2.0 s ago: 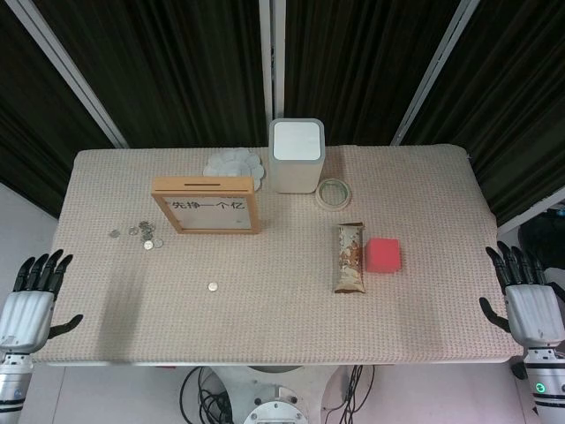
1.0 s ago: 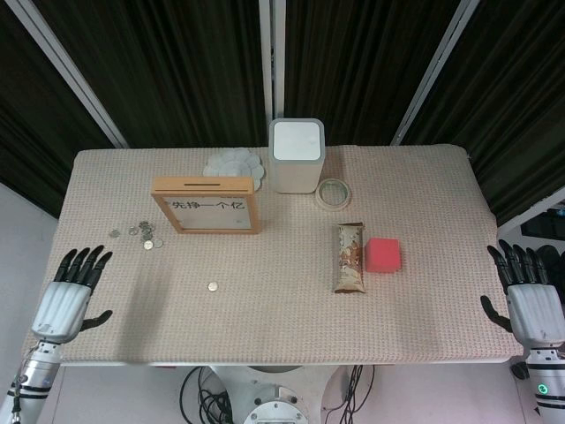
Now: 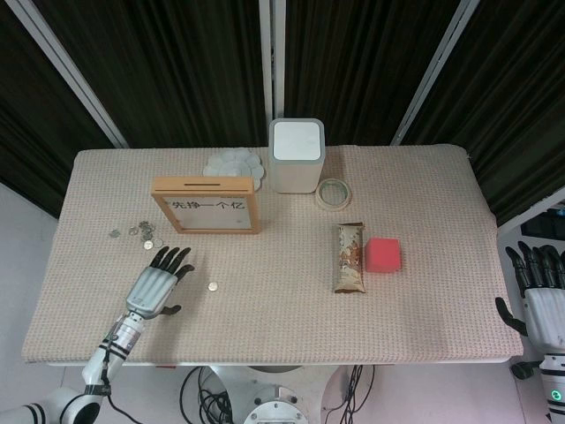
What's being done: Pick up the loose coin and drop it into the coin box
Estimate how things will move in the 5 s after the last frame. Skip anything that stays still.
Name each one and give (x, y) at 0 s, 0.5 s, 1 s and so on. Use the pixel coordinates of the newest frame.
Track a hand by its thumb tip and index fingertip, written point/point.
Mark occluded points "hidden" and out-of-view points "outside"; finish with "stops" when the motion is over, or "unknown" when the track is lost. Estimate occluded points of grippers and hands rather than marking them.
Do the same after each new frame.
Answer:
left robot hand: (180, 307)/(193, 269) (196, 308)/(206, 276) (207, 302)/(215, 275) (208, 298)/(215, 280) (210, 296)/(214, 285) (207, 292)/(212, 285) (209, 290)/(212, 283) (212, 290)/(213, 283) (214, 288)/(214, 283) (213, 286)/(213, 282) (201, 290)/(201, 286)

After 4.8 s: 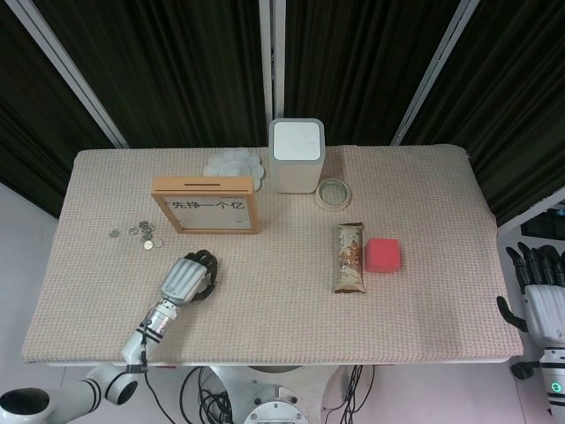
silver coin: (214, 284) (185, 295) (157, 281) (147, 227) (165, 183) (182, 177) (192, 178) (194, 182) (197, 183) (208, 206) (219, 222)
left robot hand: (213, 285)/(213, 282) (184, 297)/(183, 292) (155, 283)/(153, 278) (146, 230)/(143, 226) (166, 185)/(163, 181) (183, 179)/(182, 175) (192, 179)/(190, 175) (194, 184)/(192, 180) (197, 184)/(195, 180) (198, 184)/(200, 177) (187, 181)/(190, 165)
right robot hand: (500, 298)/(508, 248) (499, 298)/(507, 248) (497, 297)/(506, 248) (497, 296)/(506, 246) (497, 295)/(507, 246) (498, 296)/(509, 246) (500, 295)/(511, 245) (500, 292)/(512, 244) (501, 291)/(513, 243) (501, 290)/(513, 241) (505, 290)/(517, 242)

